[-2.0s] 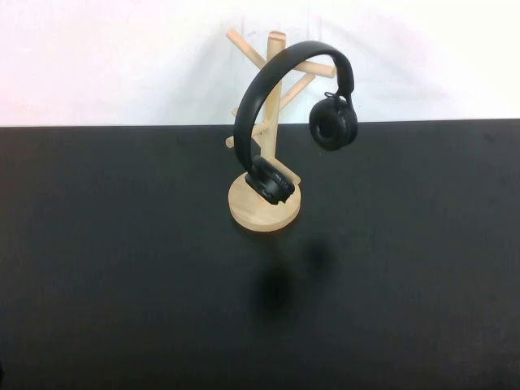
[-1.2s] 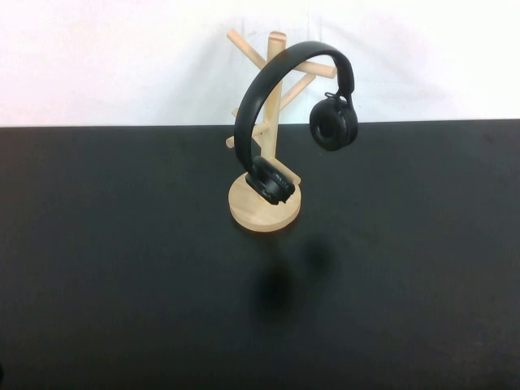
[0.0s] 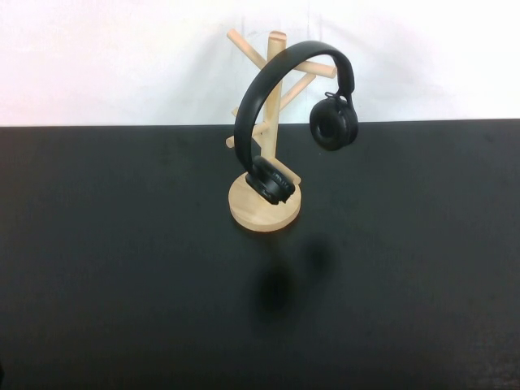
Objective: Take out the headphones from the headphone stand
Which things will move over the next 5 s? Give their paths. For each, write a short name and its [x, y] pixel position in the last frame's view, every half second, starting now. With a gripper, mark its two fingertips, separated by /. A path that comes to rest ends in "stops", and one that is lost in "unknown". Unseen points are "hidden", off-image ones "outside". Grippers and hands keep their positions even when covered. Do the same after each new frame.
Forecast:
black headphones: [294, 119] [294, 119] [294, 119] [295, 119] [296, 119] [297, 119] [305, 115] [314, 84] [383, 180] [394, 283] [357, 314]
black robot gripper: outside [401, 203]/[435, 188] [314, 163]/[346, 144] [252, 129]/[279, 110] [246, 117]/[266, 103] [240, 104]/[252, 96] [237, 96]/[249, 89] [235, 75]/[248, 67] [298, 176]/[312, 168] [308, 277]/[323, 268] [278, 304]/[292, 294]

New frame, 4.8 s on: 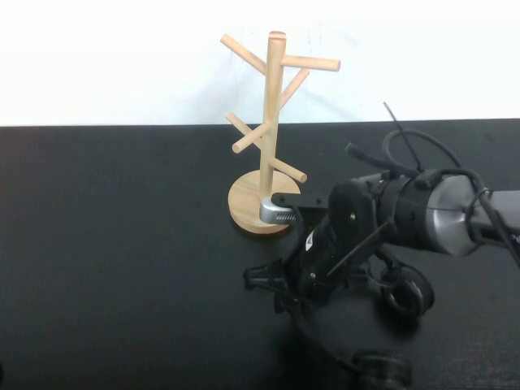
black headphones: [361, 315] [352, 312] [344, 309] stops
black robot gripper: [280, 305]/[294, 297] [274, 301]/[290, 290] [273, 299]/[296, 286] [295, 308]/[342, 293] [403, 330]/[454, 314] outside outside outside outside outside outside

